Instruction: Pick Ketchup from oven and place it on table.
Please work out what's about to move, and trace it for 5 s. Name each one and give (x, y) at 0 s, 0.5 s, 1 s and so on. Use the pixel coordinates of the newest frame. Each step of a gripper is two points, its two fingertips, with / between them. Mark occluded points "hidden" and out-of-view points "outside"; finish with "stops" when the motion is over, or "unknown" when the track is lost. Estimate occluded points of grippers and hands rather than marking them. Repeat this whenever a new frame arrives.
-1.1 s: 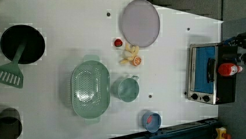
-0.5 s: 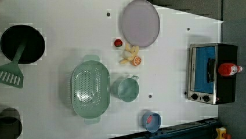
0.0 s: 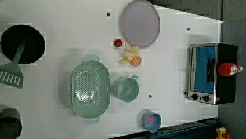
red ketchup bottle: (229, 69) (230, 69) (230, 69) (231, 68) (231, 67) (238, 66) (244, 66) hidden (206, 61) (175, 73) (168, 73)
robot gripper: outside outside outside (233, 59)/(235, 77) (232, 60)/(234, 75) outside outside outside (199, 53)/(211, 68) (169, 66)/(179, 78) (163, 68)/(172, 78)

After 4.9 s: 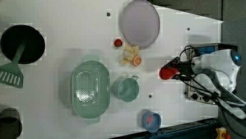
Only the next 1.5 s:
red ketchup bottle: (170, 73) (163, 76) (161, 76) (159, 76)
robot gripper: (165, 67)/(173, 77) (157, 71)/(167, 81) (174, 59)/(185, 73) (194, 46)/(207, 64)

